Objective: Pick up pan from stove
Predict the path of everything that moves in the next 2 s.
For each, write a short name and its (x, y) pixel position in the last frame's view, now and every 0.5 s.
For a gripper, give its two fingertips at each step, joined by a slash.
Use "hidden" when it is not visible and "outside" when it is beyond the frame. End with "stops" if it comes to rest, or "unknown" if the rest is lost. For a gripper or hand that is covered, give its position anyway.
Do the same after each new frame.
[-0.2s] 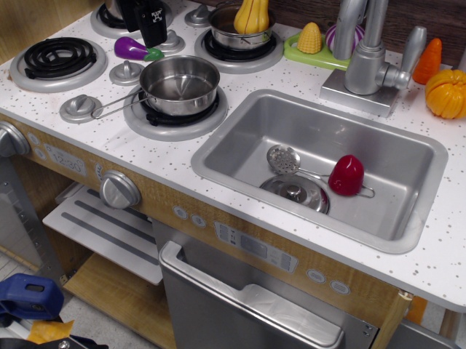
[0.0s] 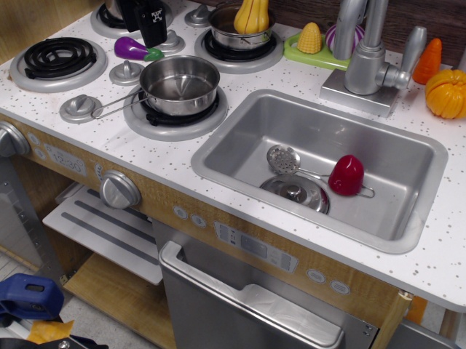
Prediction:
small steel pan with wire handle: (178, 86) (178, 86) (177, 85) (172, 83) (162, 82)
black robot gripper: (133, 31)/(156, 45) (141, 46)/(162, 59) (147, 60)/(163, 70) (149, 71)/(158, 76) (144, 73)/(152, 79)

